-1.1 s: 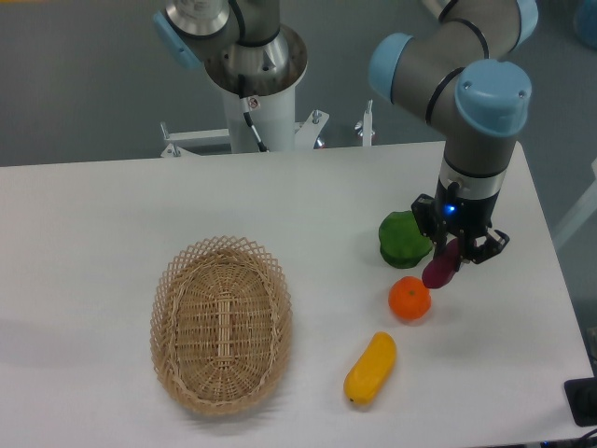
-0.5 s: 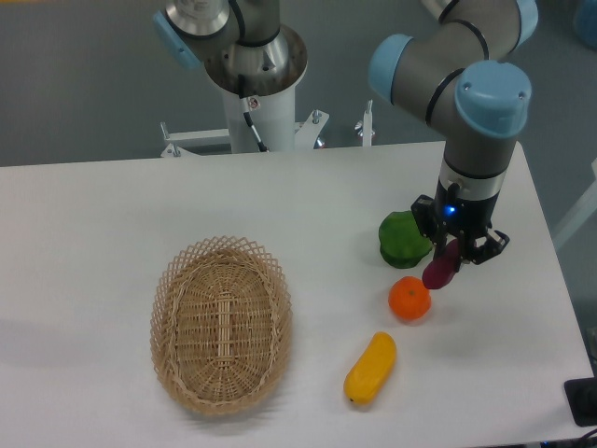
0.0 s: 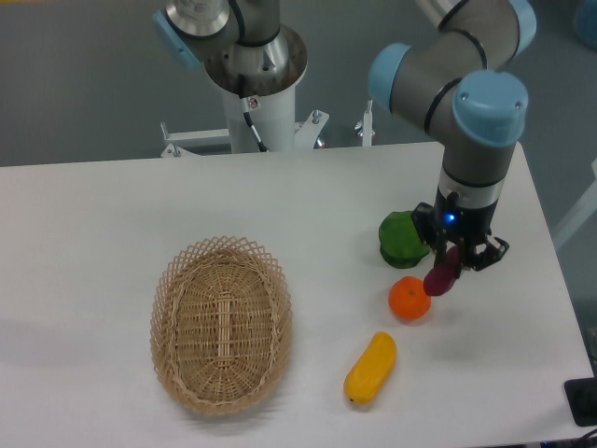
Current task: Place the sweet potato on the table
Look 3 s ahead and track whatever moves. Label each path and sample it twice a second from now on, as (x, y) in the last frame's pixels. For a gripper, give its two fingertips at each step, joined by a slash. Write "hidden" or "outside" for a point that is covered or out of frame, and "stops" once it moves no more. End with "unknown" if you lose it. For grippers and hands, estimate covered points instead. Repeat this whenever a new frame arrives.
purple sweet potato: (444, 271) (468, 304) (472, 326) (468, 328) (464, 330) stops
gripper: (456, 270)/(440, 261) (480, 305)/(465, 297) (483, 326)/(468, 318) (485, 333)/(451, 315) (515, 332)/(463, 308) (516, 285)/(460, 257) (533, 229)/(483, 195)

